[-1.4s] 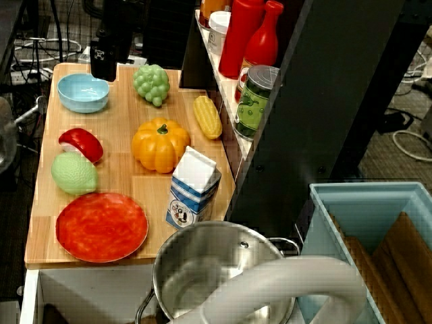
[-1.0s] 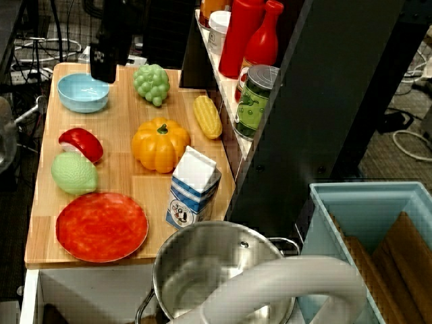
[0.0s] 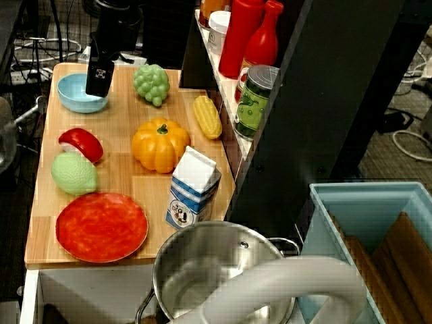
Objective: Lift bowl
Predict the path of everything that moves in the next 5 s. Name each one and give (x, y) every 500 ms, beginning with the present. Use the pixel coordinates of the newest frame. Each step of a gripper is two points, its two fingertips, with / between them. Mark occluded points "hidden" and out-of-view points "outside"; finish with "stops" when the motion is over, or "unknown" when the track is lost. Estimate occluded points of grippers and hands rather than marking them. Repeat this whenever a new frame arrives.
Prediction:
light blue bowl: (83, 93) (83, 93) (83, 93) (83, 93) (84, 93) (82, 89) (86, 77) (97, 61) (106, 43) (112, 25) (114, 18)
black robot gripper: (97, 95)/(104, 76) (91, 103)/(97, 83) (85, 111)/(89, 89) (83, 112)/(86, 94) (84, 106)/(86, 101) (81, 100)/(83, 95) (86, 83)/(88, 78) (94, 65)/(96, 61) (102, 44)/(103, 40) (108, 23)/(109, 21) (109, 16)/(111, 13)

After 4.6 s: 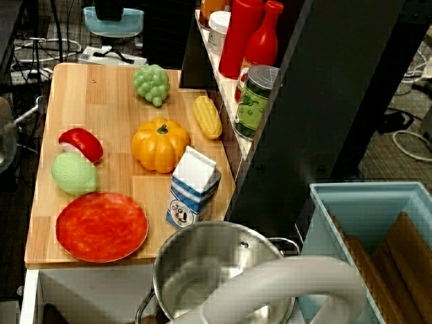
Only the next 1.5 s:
light blue bowl: (113, 22) (114, 17) (115, 12) (115, 9)
black robot gripper: (109, 20)/(110, 17) (110, 15)/(111, 12) (111, 9)/(112, 7) (111, 5)/(113, 3)

